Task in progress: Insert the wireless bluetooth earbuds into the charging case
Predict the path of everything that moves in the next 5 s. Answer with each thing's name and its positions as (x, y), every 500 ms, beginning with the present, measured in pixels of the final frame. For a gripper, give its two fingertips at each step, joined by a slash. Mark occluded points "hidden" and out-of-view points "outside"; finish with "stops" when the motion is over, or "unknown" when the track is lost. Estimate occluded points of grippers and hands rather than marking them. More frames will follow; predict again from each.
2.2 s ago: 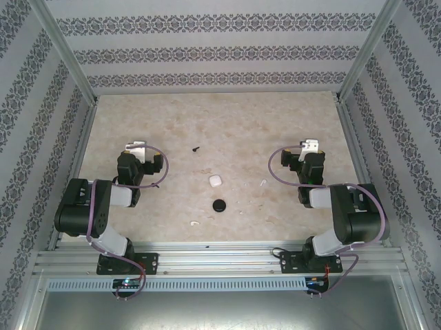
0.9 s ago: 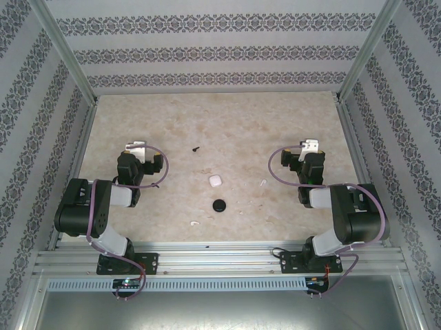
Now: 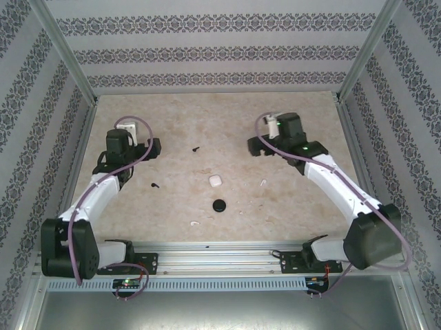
black round charging case: (219, 206) (219, 206) (219, 206) (222, 199) (224, 192) (224, 164) (220, 146) (217, 141) (216, 140) (208, 136) (206, 143)
robot's left gripper: (131, 144)/(155, 141) (151, 171)/(173, 172) (153, 182)/(173, 181) (157, 186)/(174, 185) (157, 185)/(173, 184) (179, 169)/(194, 176) (205, 145)/(220, 156) (213, 139)/(221, 145) (217, 138)/(221, 141) (201, 131)/(203, 133) (206, 142)/(207, 144)
robot's right gripper: (253, 142)/(277, 137) (221, 199)/(239, 185) (212, 206)/(227, 193) (215, 207)/(226, 198) (218, 204)/(228, 199) (218, 160)/(231, 161) (213, 134)/(223, 141) (213, 133)/(222, 141) (212, 133)/(221, 141) (237, 122)/(247, 126) (214, 148)/(220, 142)

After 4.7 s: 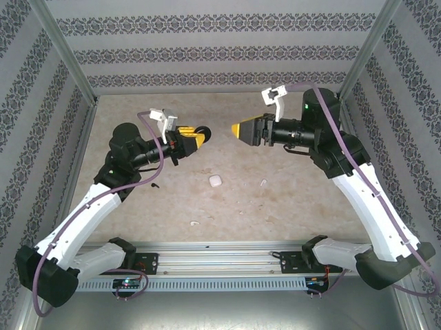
black round charging case: (203, 134) (208, 148) (207, 152) (207, 141) (208, 129) (205, 127) (203, 128) (203, 131) (200, 143) (180, 152) (147, 175)
robot's left gripper: (200, 133)/(203, 135) (207, 147)/(208, 150) (207, 150)/(207, 152) (198, 133)/(200, 140) (184, 134)/(192, 137) (198, 131)/(201, 134) (201, 130)/(203, 132) (203, 133)/(204, 134) (199, 147)/(200, 148) (181, 151)/(183, 152) (148, 178)/(150, 179)
robot's right gripper: (232, 128)/(240, 125) (212, 149)/(217, 144) (210, 150)/(212, 149) (207, 148)/(209, 148) (214, 129)/(215, 129) (211, 127)/(212, 127) (209, 128)/(210, 128) (208, 130)/(211, 129) (204, 135)/(209, 135) (206, 135)/(215, 136) (168, 152)/(178, 150)

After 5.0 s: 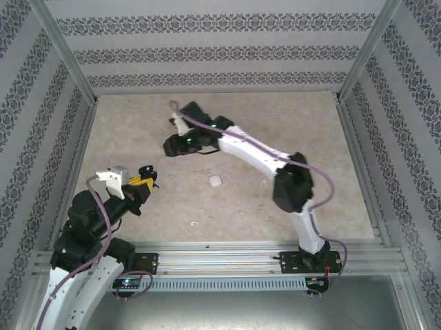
black round charging case: (147, 175) (142, 181) (145, 183) (149, 185) (151, 186) (161, 185) (166, 181) (168, 182) (170, 183) (172, 183) (175, 184)
black earbud: (155, 185) (155, 185) hidden hidden hidden hidden hidden (198, 181) (200, 181) (202, 181) (205, 180)
robot's left gripper: (147, 178)/(150, 179) (142, 185)/(144, 186) (146, 189)/(149, 190) (149, 189)/(151, 191) (149, 190)/(152, 191) (161, 189)/(163, 190) (166, 185)/(168, 186) (168, 186)/(169, 187) (169, 188)/(171, 189) (169, 188)/(171, 190) (173, 189)/(174, 190)
robot's right gripper: (167, 152)/(177, 150) (150, 180)/(158, 175) (150, 183)/(158, 177) (149, 188)/(156, 183) (154, 185)/(156, 183) (184, 180)/(186, 179) (195, 183)/(203, 179) (192, 176)/(200, 173) (196, 182)/(203, 179) (196, 182)/(201, 180) (202, 182)/(205, 180)

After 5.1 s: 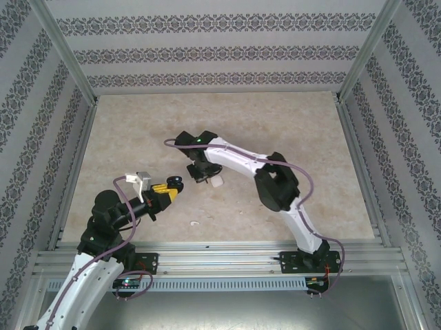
black round charging case: (175, 184) (185, 172) (187, 166) (186, 165) hidden hidden hidden hidden (180, 171) stops
robot's left gripper: (174, 188)/(175, 190) (183, 175)/(184, 177) (186, 169)/(187, 171) (185, 167)/(186, 169) (185, 167)/(186, 169) (185, 166)/(186, 168) (184, 166)/(185, 168) (183, 166)/(184, 168) (179, 172)/(180, 174) (178, 176)/(179, 177) (176, 176)/(178, 177)
robot's right gripper: (203, 178)/(206, 177) (200, 145)/(202, 145) (185, 146)/(186, 146) (181, 155)/(182, 155) (181, 159)/(183, 158) (183, 162)/(185, 161) (178, 164)/(190, 158) (178, 152)/(191, 146) (190, 141)/(204, 138) (186, 133)/(198, 131) (190, 133)/(200, 132)

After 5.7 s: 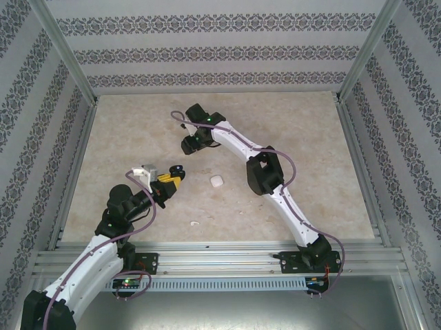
black round charging case: (177, 173) (177, 174) (176, 174) (176, 175) (176, 176) (176, 176) (176, 176) (176, 176) (180, 176) (184, 173) (186, 156)
black earbud: hidden hidden hidden hidden (215, 169) (215, 169) (214, 168) (215, 168) (216, 163) (216, 159) hidden
robot's left gripper: (176, 176)/(178, 178) (176, 177)/(178, 178) (174, 177)/(176, 179) (174, 178)/(176, 180) (175, 179)/(177, 181) (175, 179)/(177, 181) (175, 179)/(177, 181) (175, 179)/(177, 181) (176, 180)/(177, 181) (183, 177)/(185, 179) (185, 158)/(186, 160)
robot's right gripper: (187, 150)/(198, 145) (189, 153)/(197, 148) (194, 154)/(197, 152) (208, 165)/(211, 163) (210, 169)/(217, 167) (207, 160)/(214, 157) (210, 168)/(217, 164) (211, 170)/(216, 167) (213, 169)/(215, 167) (213, 150)/(215, 150) (204, 139)/(206, 139)

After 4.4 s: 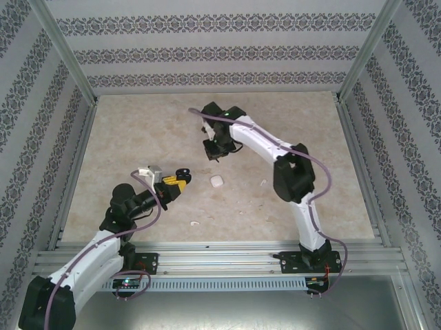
black round charging case: (183, 177) (186, 157) (187, 152) (187, 151) (187, 151) (187, 151) (188, 151) (189, 153) stops
robot's left gripper: (182, 179)/(183, 181) (184, 161)/(186, 163) (185, 154)/(187, 157) (185, 154)/(187, 156) (185, 154)/(187, 156) (185, 154)/(187, 156) (186, 154)/(187, 156) (187, 155)/(188, 157) stops
robot's right gripper: (213, 158)/(215, 157) (209, 138)/(211, 138) (190, 143)/(192, 143) (189, 144)/(191, 145) (190, 145)/(192, 145) (190, 146)/(192, 146) (190, 146)/(191, 146) (189, 149)/(192, 150) (188, 151)/(194, 152) (189, 153)/(200, 154) (202, 142)/(211, 143)

